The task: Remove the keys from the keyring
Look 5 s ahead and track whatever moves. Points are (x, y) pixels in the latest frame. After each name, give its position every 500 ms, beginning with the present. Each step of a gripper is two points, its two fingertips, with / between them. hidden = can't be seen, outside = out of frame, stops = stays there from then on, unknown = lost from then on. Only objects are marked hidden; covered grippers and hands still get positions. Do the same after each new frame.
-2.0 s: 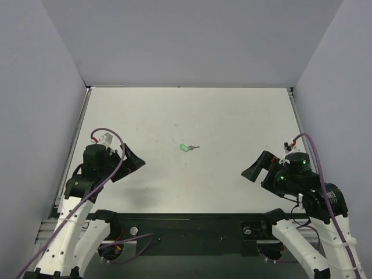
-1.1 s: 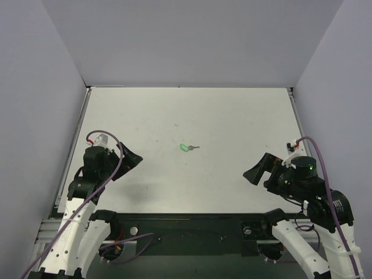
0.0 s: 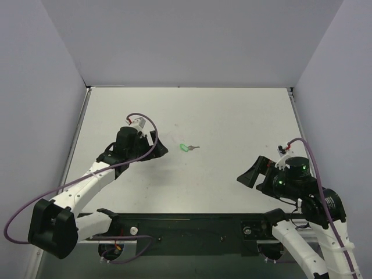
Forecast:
robot's left gripper: (152, 153)/(167, 150) (159, 149)/(174, 147) (172, 145)/(184, 143) (176, 148)/(187, 146) (180, 147)/(189, 145) (182, 147)/(189, 146) (185, 148)/(188, 147) (188, 148)/(188, 148) (190, 145)/(190, 145) (190, 150)/(190, 150) (185, 148)/(185, 148)
robot's right gripper: (238, 179)/(256, 186) (239, 184)/(255, 191) (239, 187)/(256, 194) (240, 190)/(256, 197) (240, 191)/(257, 198) (241, 192)/(257, 199) (241, 193)/(258, 199) (241, 193)/(258, 199) (242, 190)/(258, 196) (239, 179)/(253, 184) (239, 164)/(248, 170)

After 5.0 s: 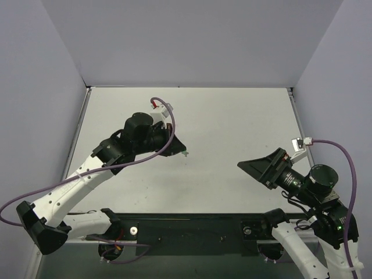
key on ring with green tag: (184, 152) (188, 157) (194, 156) (192, 145) (194, 144) (198, 139) (202, 134) (202, 133) (200, 134) stops
robot's left gripper: (185, 148)/(185, 148) (188, 151)/(188, 151) (194, 148)/(194, 148) (191, 136)/(191, 136) (195, 138)/(195, 138) (198, 132)/(198, 132) (204, 126)/(204, 126) (203, 124)/(203, 124) (200, 127)/(200, 127) (200, 126)/(200, 126) (198, 123)/(198, 123)
robot's right gripper: (239, 162)/(247, 169) (239, 142)/(238, 149) (229, 139)/(226, 146) (211, 142)/(212, 147) (207, 132)/(200, 136) (208, 131)/(192, 134) (212, 134)/(191, 137) (218, 135)/(196, 136) (216, 134)/(198, 135) (213, 134)/(198, 136) (210, 135)/(200, 136)

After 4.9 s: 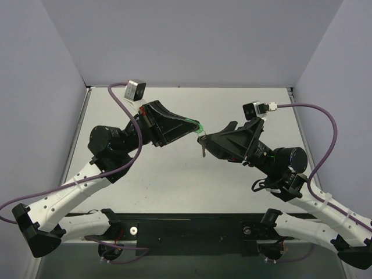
key on ring with green tag: (199, 134) (198, 134) (198, 134) (199, 135) (198, 135) (197, 135) (196, 135) (196, 136) (197, 137) (200, 146) (210, 155)
robot's left gripper: (198, 123)/(198, 123) (197, 123)/(197, 123) (196, 124)/(196, 124) (196, 125)/(196, 125) (194, 125)/(194, 125) (194, 125)/(194, 125) (194, 126)/(194, 126) (193, 126)/(193, 126) (193, 127)/(193, 127) (193, 133)/(192, 134) (188, 147)/(189, 157)
robot's right gripper: (210, 135)/(200, 136) (207, 136)/(198, 137) (202, 136)/(198, 137) (200, 135)/(199, 135) (199, 136)/(197, 137) (198, 137)/(196, 137) (199, 136)/(196, 137) (199, 136)/(197, 136) (199, 136)/(198, 136) (198, 141)/(198, 141) (207, 147)/(207, 147)

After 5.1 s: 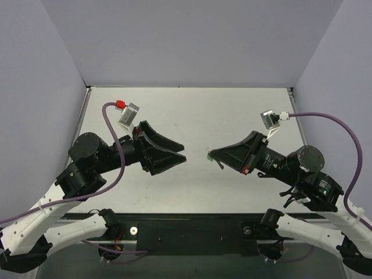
key on ring with green tag: (213, 158) (217, 173) (213, 186) (215, 184) (214, 184) (214, 183) (214, 183) (214, 184) stops
robot's left gripper: (183, 146)/(186, 156) (176, 144)/(184, 151) (188, 153)/(191, 157) (206, 169)/(209, 174) (206, 168)/(208, 172) (207, 170)/(208, 173) (206, 171)/(208, 175) (205, 171)/(207, 174) (209, 175)/(210, 177) stops
robot's right gripper: (209, 151)/(209, 150) (213, 168)/(213, 168) (212, 178)/(212, 178) (214, 177)/(214, 176) (214, 178)/(214, 177) stops

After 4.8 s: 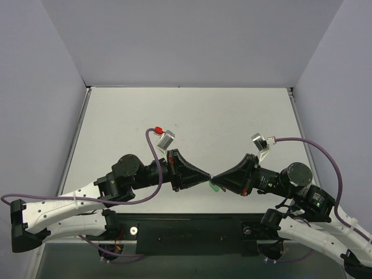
key on ring with green tag: (216, 185) (216, 186) (217, 189) (215, 192) (213, 192) (209, 184) (208, 170) (213, 155) (196, 143) (190, 147) (191, 147)
robot's left gripper: (210, 176)/(210, 176) (210, 177)/(210, 177) (211, 180)/(211, 180) (209, 185)/(209, 185) (207, 187)/(207, 187) (197, 173)/(204, 187) (188, 154)/(196, 164) (159, 124)/(171, 123) (169, 122)/(174, 124) (175, 130)/(175, 132) (179, 135)/(179, 138)
robot's right gripper: (211, 178)/(211, 178) (211, 179)/(211, 178) (211, 181)/(211, 181) (209, 185)/(209, 184) (208, 187)/(208, 187) (206, 183)/(207, 183) (203, 155)/(203, 155) (212, 141)/(213, 142) (192, 135)/(192, 135) (189, 141)/(189, 140) (189, 142)/(189, 142)

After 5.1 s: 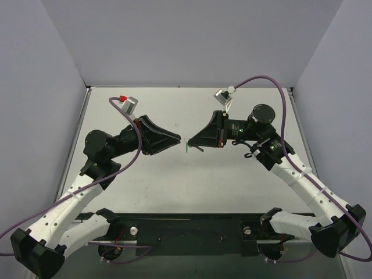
key on ring with green tag: (191, 146) (191, 147) (189, 148) (188, 148) (188, 151) (190, 158) (191, 164) (193, 163) (193, 160) (188, 152) (187, 148)
robot's left gripper: (180, 136)/(179, 139) (184, 139)/(184, 141) (182, 137)/(182, 139) (183, 138)/(183, 139) (183, 139)/(183, 139) (186, 147)/(186, 147) (188, 156)/(188, 156) (185, 147)/(190, 157) (177, 140)/(181, 147) (177, 136)/(177, 139) (177, 137)/(177, 139)
robot's right gripper: (189, 141)/(189, 141) (188, 142)/(188, 142) (187, 143)/(187, 143) (185, 144)/(185, 144) (185, 144)/(185, 143) (189, 150)/(189, 150) (190, 160)/(190, 159) (190, 160)/(190, 160) (190, 156)/(191, 156) (185, 146)/(185, 146) (185, 142)/(185, 142)

